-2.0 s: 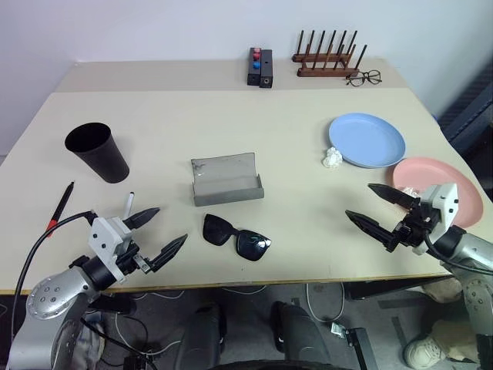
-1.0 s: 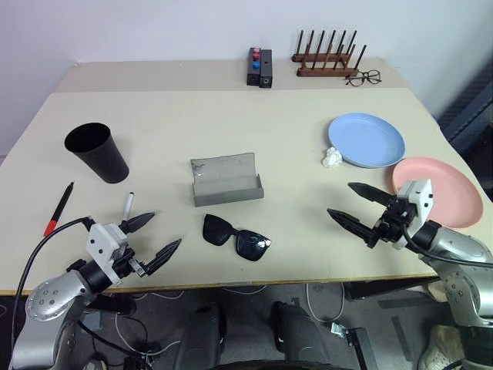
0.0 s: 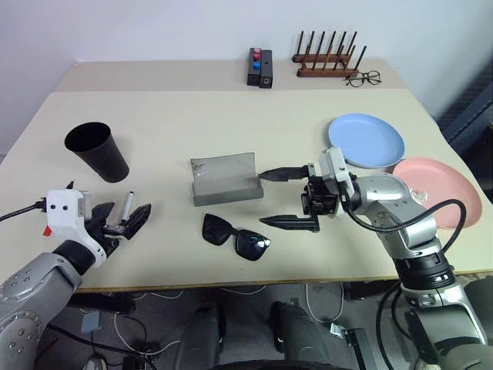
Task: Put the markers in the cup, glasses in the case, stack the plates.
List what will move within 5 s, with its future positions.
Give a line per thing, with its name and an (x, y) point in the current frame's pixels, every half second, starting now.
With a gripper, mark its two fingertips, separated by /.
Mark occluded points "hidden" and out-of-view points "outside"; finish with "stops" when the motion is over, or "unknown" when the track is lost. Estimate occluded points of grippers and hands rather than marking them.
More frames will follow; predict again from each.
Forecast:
white marker: (126, 215) (126, 215) (126, 215) (122, 215) (125, 200) (114, 122) (18, 81) (17, 91) hidden hidden hidden
left gripper: (115, 202)/(151, 203) (107, 201)/(142, 202) (107, 204)/(138, 207) (116, 213)/(126, 215) (122, 200)/(130, 201) (112, 126)/(120, 126) (16, 82)/(24, 80) (29, 97)/(45, 92) (29, 94)/(53, 82) (0, 104)/(13, 96) (0, 157)/(3, 161)
right gripper: (257, 176)/(259, 220) (251, 176)/(252, 219) (246, 175)/(247, 218) (243, 174)/(243, 217) (244, 177)/(242, 220) (242, 172)/(241, 215) (243, 170)/(241, 213) (242, 169)/(239, 211) (241, 168)/(239, 210) (238, 169)/(235, 210) (229, 166)/(227, 209)

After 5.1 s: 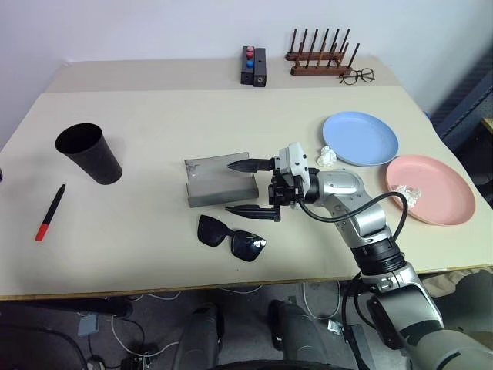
black marker with red cap: (51, 212) (51, 212) (51, 212) (65, 215) (92, 212) (149, 182) (114, 74) (25, 59) (35, 74) (42, 86) (44, 92)
left gripper: (0, 168)/(2, 174) (9, 190)/(52, 197) (25, 210)/(63, 219) (53, 218)/(71, 222) (87, 218)/(93, 220) (143, 189)/(148, 193) (110, 88)/(119, 88) (27, 72)/(37, 70) (41, 93)/(52, 91) (48, 103)/(58, 100) (48, 109)/(57, 107)
right gripper: (227, 166)/(225, 208) (229, 166)/(226, 207) (230, 166)/(227, 208) (230, 166)/(227, 208) (230, 165)/(227, 206) (234, 159)/(228, 200) (237, 152)/(230, 191) (232, 142)/(225, 181) (226, 141)/(220, 181) (229, 139)/(220, 177) (228, 139)/(218, 177)

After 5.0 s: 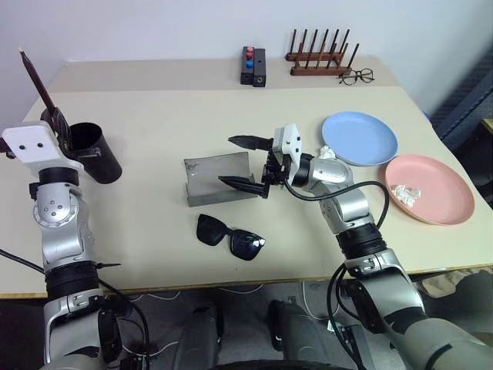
left gripper: (48, 109)/(57, 107) (89, 126)/(100, 134) (141, 144)/(149, 164) (193, 163)/(199, 193) (202, 177)/(202, 202) (206, 184)/(205, 206) (206, 184)/(205, 209) (206, 183)/(205, 212) (203, 184)/(203, 206) (199, 189)/(200, 202) (191, 192)/(195, 202)
right gripper: (228, 139)/(218, 177) (239, 139)/(228, 176) (254, 139)/(241, 175) (270, 139)/(253, 173) (273, 138)/(256, 172) (275, 137)/(257, 172) stops

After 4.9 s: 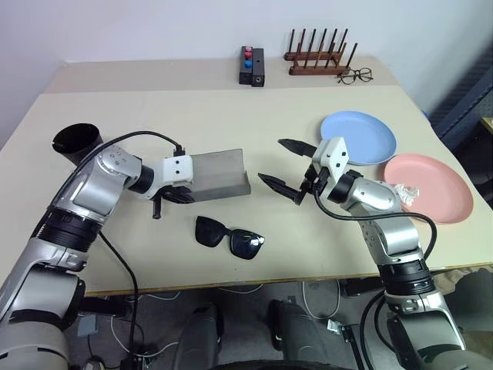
black sunglasses: (230, 237) (230, 237) (230, 237) (230, 237) (230, 237) (236, 237) (236, 237) (237, 232) (257, 186) (230, 168) (212, 171)
left gripper: (192, 193)/(195, 201) (190, 189)/(193, 208) (189, 183)/(192, 206) (203, 187)/(202, 212) (230, 194)/(225, 216) (236, 210)/(226, 233) (241, 224)/(228, 244) (239, 229)/(236, 234) (257, 187)/(254, 191) (232, 167)/(230, 172) (215, 170)/(215, 176)
right gripper: (277, 140)/(257, 173) (276, 140)/(256, 173) (276, 140)/(256, 173) (290, 148)/(271, 180) (335, 185)/(321, 221) (340, 180)/(324, 217) (340, 179)/(323, 215) (340, 182)/(322, 218) (342, 173)/(323, 207) (335, 169)/(317, 202) (332, 170)/(316, 204)

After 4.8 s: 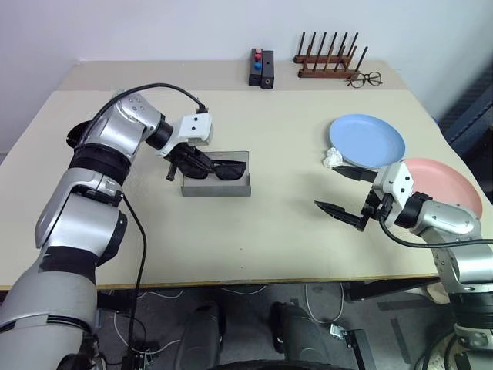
gray glasses case: (216, 174) (216, 174) (216, 174) (216, 174) (216, 174) (215, 185) stops
black sunglasses: (212, 168) (212, 175) (214, 180) (215, 181) (216, 181) hidden hidden hidden hidden hidden hidden
left gripper: (215, 167)/(214, 173) (216, 174)/(215, 180) (216, 170)/(215, 177) (216, 128)/(215, 133) (203, 123)/(202, 128) (201, 166)/(202, 171) (225, 112)/(224, 116) (267, 131)/(275, 154) (292, 143)/(306, 177) stops
right gripper: (331, 167)/(314, 201) (334, 174)/(318, 208) (335, 178)/(319, 212) (333, 168)/(316, 202) (327, 159)/(310, 193) (327, 159)/(310, 193) (347, 147)/(323, 175) (392, 166)/(363, 184) (423, 177)/(391, 188) (436, 182)/(402, 189) (444, 190)/(408, 195)

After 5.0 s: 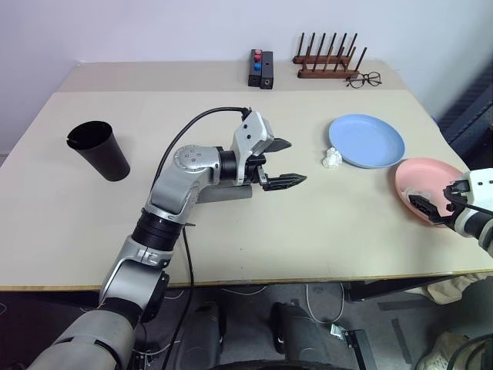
pink plate: (439, 193) (439, 193) (440, 193) (439, 192) (441, 186) (437, 182) (425, 171) (399, 152) (373, 142) (357, 136) (357, 136)
blue plate: (367, 141) (367, 141) (367, 141) (367, 141) (367, 141) (359, 137) (351, 134) stops
left gripper: (291, 145)/(307, 177) (290, 146)/(305, 178) (290, 146)/(306, 177) (286, 145)/(303, 177) (285, 145)/(302, 178) (284, 145)/(301, 178) (283, 146)/(301, 178) (281, 146)/(299, 178) (274, 148)/(294, 179) (270, 149)/(291, 179) (267, 149)/(288, 179)
right gripper: (444, 190)/(408, 195) (433, 174)/(400, 182) (398, 173)/(370, 183) (396, 171)/(368, 180) (396, 178)/(378, 183) (396, 179)/(387, 182) (390, 169)/(385, 173) (372, 155)/(364, 159) (351, 151)/(336, 157) (344, 143)/(323, 152) (358, 146)/(339, 159)

